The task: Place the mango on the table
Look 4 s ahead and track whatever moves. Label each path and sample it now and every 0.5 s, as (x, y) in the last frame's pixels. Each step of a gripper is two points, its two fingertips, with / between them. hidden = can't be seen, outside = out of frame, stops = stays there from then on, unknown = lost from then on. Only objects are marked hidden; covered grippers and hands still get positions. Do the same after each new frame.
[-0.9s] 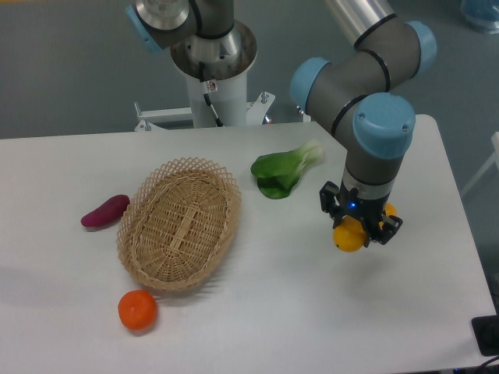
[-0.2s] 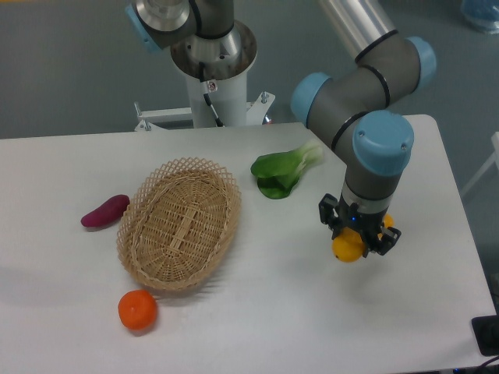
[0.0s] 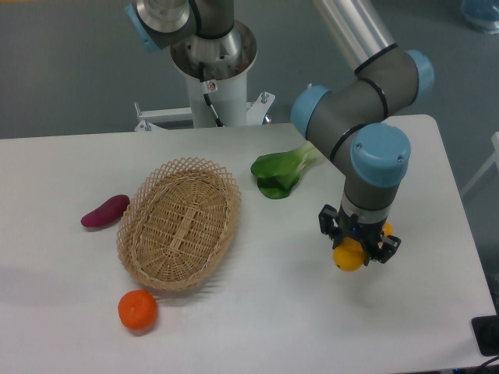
yellow mango: (362, 246) (356, 249) (352, 238) (350, 230) (361, 252) (373, 275) (368, 276) stops
gripper: (364, 260)/(340, 247) (357, 261)/(334, 250) (353, 251)/(333, 240) (351, 243)/(328, 231) (357, 244)/(320, 225) (364, 246)/(323, 228) (383, 250)/(339, 228) (391, 247)/(348, 222) (399, 241)/(360, 212)

